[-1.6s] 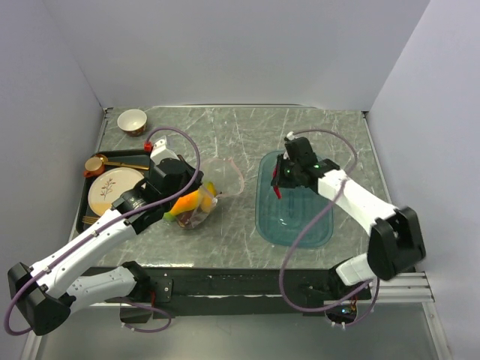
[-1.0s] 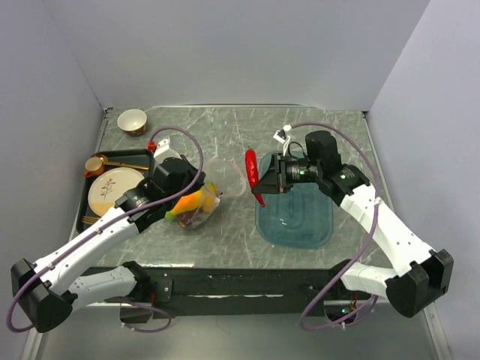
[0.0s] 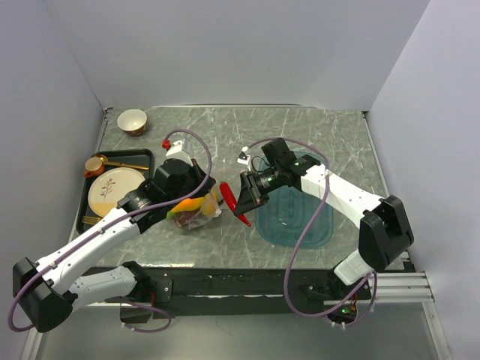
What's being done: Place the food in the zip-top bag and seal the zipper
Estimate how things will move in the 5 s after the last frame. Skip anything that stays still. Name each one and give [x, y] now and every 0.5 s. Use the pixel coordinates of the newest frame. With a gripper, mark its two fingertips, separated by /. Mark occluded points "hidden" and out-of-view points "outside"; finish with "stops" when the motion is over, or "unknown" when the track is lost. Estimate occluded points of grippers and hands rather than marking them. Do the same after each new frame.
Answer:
red chili pepper: [233, 203] [230, 196] [225, 188] [222, 195] [221, 189] [217, 182] [197, 169] [207, 186] [211, 181] [209, 171] [211, 184]
clear zip-top bag of toy food: [203, 199] [203, 199] [204, 199] [204, 198] [202, 194] [200, 189] [187, 186] [190, 196] [196, 187] [202, 173] [203, 187]
robot's left gripper: [214, 181]/[214, 181] [218, 184]/[218, 184] [220, 185]/[220, 185] [220, 182]/[220, 182] [198, 166]/[198, 166] [197, 166]/[197, 166] [164, 156]/[164, 156] [192, 166]/[192, 166] [203, 170]/[203, 170] [166, 151]/[166, 151] [171, 161]/[171, 161]
robot's right gripper: [234, 214]/[236, 214] [229, 201]/[231, 201] [221, 191]/[223, 191] [215, 184]/[228, 188] [239, 169]/[255, 171] [238, 180]/[238, 180] [208, 152]/[208, 152] [215, 181]/[215, 181] [227, 185]/[227, 185] [209, 148]/[209, 148] [203, 172]/[203, 172]

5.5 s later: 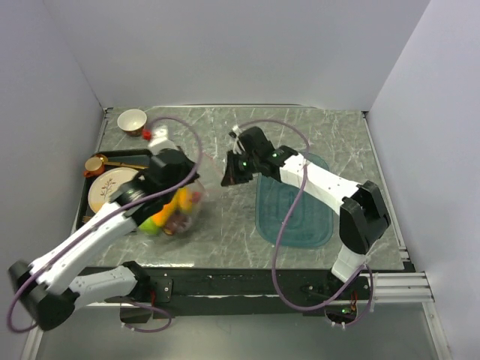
red chili pepper: [192, 195] [204, 197] [215, 198] [222, 199] [223, 197] stops
clear zip-top bag of toy food: [182, 201] [189, 203] [195, 206] [200, 207] [202, 206] [203, 205] stops
robot's left gripper: [196, 165]/[196, 165] [216, 176]/[216, 176] [216, 178]/[224, 176] [201, 189]/[216, 185] [207, 209]/[220, 204] [212, 218]/[222, 209] [215, 217]/[220, 206] [219, 210]/[221, 202] [218, 218]/[221, 204] [220, 218]/[222, 203] [223, 211]/[223, 205]
robot's right gripper: [222, 184]/[222, 184] [231, 190]/[231, 190] [236, 191]/[236, 191] [238, 193]/[238, 193] [242, 188]/[242, 188] stops

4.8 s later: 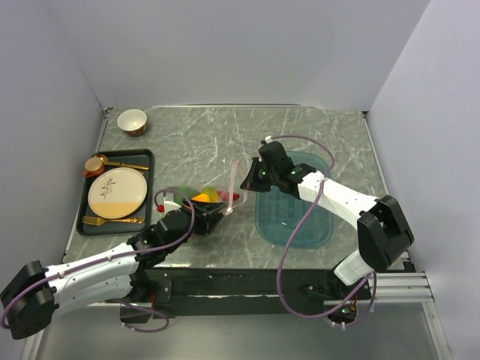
red chili pepper: [226, 196] [228, 197] [230, 199] [231, 201] stops
robot's right gripper: [242, 186]/[242, 186] [243, 189]/[243, 189] [246, 183]/[255, 185] [247, 188]/[254, 191] [244, 197]/[250, 200] [244, 197]/[249, 200] [243, 198]/[248, 201] [245, 196]/[249, 199] [242, 197]/[245, 200] [239, 207]/[242, 211] [233, 210]/[238, 215]

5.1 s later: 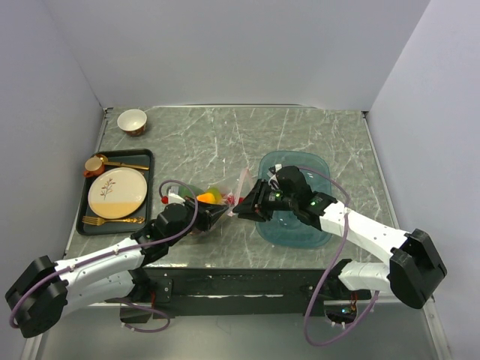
red chili pepper: [234, 200] [234, 200] [234, 200] [233, 199] [233, 198] [233, 198] [232, 195] [231, 193] [232, 192] stops
robot's left gripper: [226, 206]/[226, 206] [227, 206]/[227, 206] [227, 210]/[228, 203] [227, 209]/[227, 203] [229, 207]/[229, 207] [228, 208]/[228, 208] [226, 209]/[226, 209] [224, 210]/[224, 210] [221, 212]/[221, 212] [218, 215]/[218, 215] [213, 216]/[213, 216]
robot's right gripper: [233, 210]/[237, 215] [233, 212]/[233, 212] [232, 209]/[232, 209] [233, 207]/[233, 208] [233, 207]/[233, 207] [233, 206]/[234, 207] [236, 202]/[236, 202] [239, 197]/[240, 197] [243, 192]/[244, 192] [249, 188]/[249, 189] [252, 183]/[252, 183]

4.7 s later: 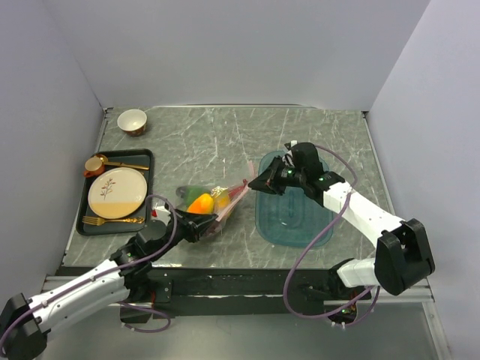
red chili pepper: [235, 190] [234, 189] [231, 188] [230, 188] [234, 187] [248, 184] stops
clear zip-top bag of toy food: [212, 205] [212, 205] [211, 205] [211, 204] [214, 203] [225, 200] [223, 200] [224, 201] [226, 200] [228, 200] [230, 201]
robot's left gripper: [216, 215]/[216, 215] [212, 218]/[212, 218] [207, 218]/[207, 218] [206, 219]/[206, 219] [211, 221]/[212, 214] [225, 203]/[236, 192] [211, 202]/[226, 191] [221, 204]/[235, 194] [226, 206]/[235, 199] [227, 209]/[237, 203] [228, 209]/[237, 204]
robot's right gripper: [251, 184]/[251, 185] [253, 178]/[253, 178] [257, 170]/[258, 171] [261, 165]/[261, 165] [264, 163]/[265, 164] [277, 157]/[291, 165] [251, 186]/[263, 194] [246, 189]/[250, 192] [253, 191]/[254, 191] [264, 197]/[269, 200] [266, 199]/[276, 204]

